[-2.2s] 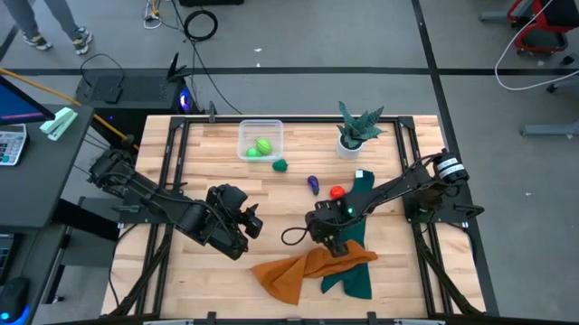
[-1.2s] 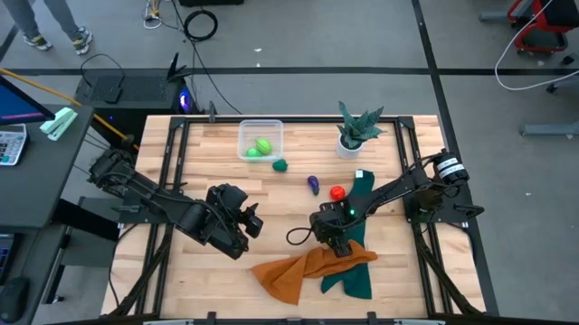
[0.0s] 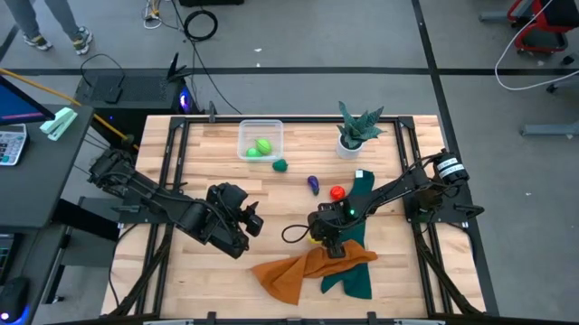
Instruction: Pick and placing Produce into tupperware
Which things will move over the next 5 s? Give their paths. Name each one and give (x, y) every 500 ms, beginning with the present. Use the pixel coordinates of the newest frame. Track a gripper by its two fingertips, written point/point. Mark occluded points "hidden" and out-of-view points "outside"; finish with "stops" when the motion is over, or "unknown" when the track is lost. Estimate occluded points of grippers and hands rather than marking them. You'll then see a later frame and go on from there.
yellow lemon: (317, 237) (315, 238) (314, 238) (313, 234) (293, 201) (272, 166) hidden hidden hidden hidden hidden
robot's left gripper: (248, 195)/(258, 202) (248, 195)/(258, 202) (248, 195)/(258, 202) (248, 195)/(258, 202) (243, 192)/(252, 199) (230, 173)/(238, 180) (222, 164)/(231, 172) (222, 164)/(230, 171) (222, 158)/(231, 164) stops
robot's right gripper: (322, 245)/(320, 235) (317, 249)/(316, 233) (319, 247)/(319, 238) (313, 240)/(313, 232) (292, 210)/(291, 201) (275, 166)/(276, 157) (256, 140)/(259, 133) (261, 137)/(266, 131) (267, 129)/(272, 123) (267, 130)/(271, 124) (268, 136)/(273, 129)

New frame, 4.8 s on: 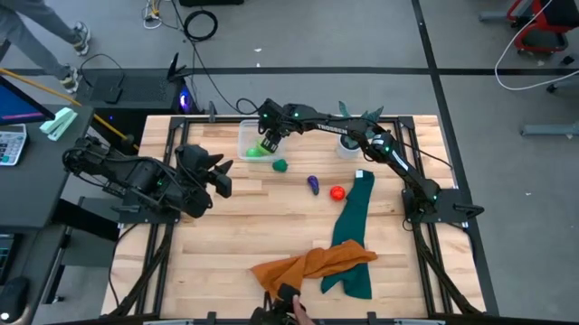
robot's right gripper: (270, 135)/(274, 129) (267, 139)/(272, 130) (269, 139)/(273, 130) (282, 144)/(289, 135) (293, 159)/(301, 150) (305, 183)/(313, 174) (305, 187)/(313, 180) (304, 185)/(315, 176) (314, 191)/(326, 182) (308, 191)/(320, 183) (310, 187)/(318, 181)

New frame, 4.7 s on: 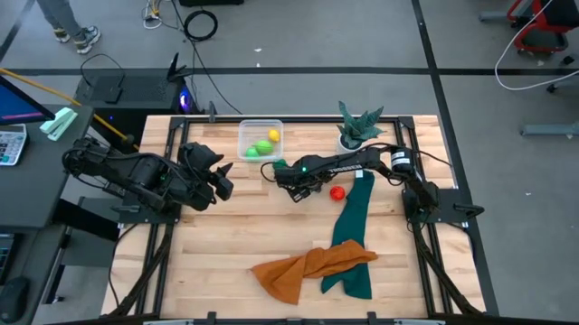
robot's right gripper: (309, 188)/(319, 181) (310, 186)/(317, 181) (310, 183)/(315, 180) (294, 169)/(299, 166) (270, 144)/(275, 141) (266, 137)/(271, 134) (262, 141)/(265, 138) (268, 143)/(272, 140) stops

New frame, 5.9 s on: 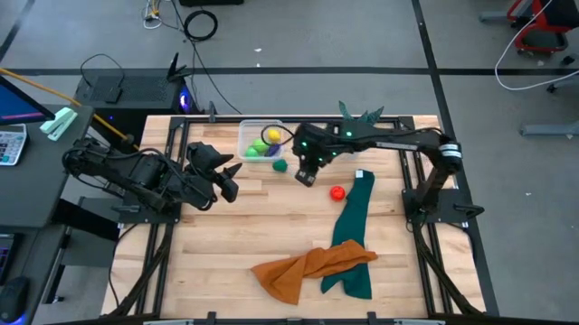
red tomato: (337, 192) (337, 192) (337, 192) hidden hidden hidden hidden hidden hidden (284, 141) (271, 137)
robot's right gripper: (301, 170)/(305, 163) (334, 188)/(338, 179) (337, 199)/(343, 193) (332, 200)/(347, 189) (328, 200)/(345, 190) (327, 199)/(342, 189) (328, 199)/(339, 192) (325, 198)/(335, 192) (304, 190)/(313, 183) (281, 154)/(290, 147) (268, 142)/(276, 134)

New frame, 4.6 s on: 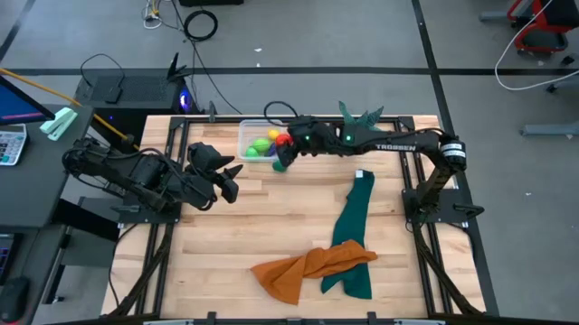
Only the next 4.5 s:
red tomato: (284, 141) (268, 136) (254, 125) (250, 125) (252, 127) (252, 126) (253, 127) (255, 132) stops
robot's right gripper: (277, 147)/(287, 140) (265, 143)/(273, 135) (246, 131)/(253, 122) (248, 132)/(256, 124) (248, 129)/(257, 122) (249, 131)/(257, 123) (250, 134)/(257, 127) (253, 138)/(261, 131) stops

